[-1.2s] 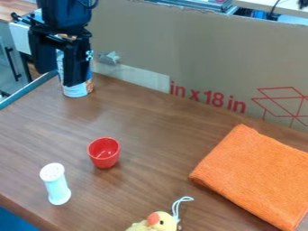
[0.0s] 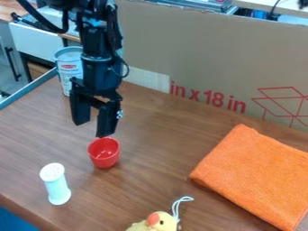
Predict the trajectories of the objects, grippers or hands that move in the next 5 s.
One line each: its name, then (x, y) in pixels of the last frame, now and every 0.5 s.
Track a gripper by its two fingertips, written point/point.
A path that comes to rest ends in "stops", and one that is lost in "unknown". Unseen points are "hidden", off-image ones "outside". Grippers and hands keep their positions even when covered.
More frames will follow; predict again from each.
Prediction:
small red bowl: (103, 152) (103, 152) (103, 153) (99, 155) (109, 137) (124, 115) (132, 103) (132, 105) stops
black robot gripper: (81, 122)/(105, 135) (81, 136)/(103, 149) (81, 144)/(99, 154) (83, 149)/(92, 154) (96, 133)/(102, 136) (111, 111)/(116, 114) (119, 101)/(125, 104) (119, 103)/(126, 105) (116, 100)/(129, 104) (97, 95)/(123, 103) (58, 96)/(89, 109)

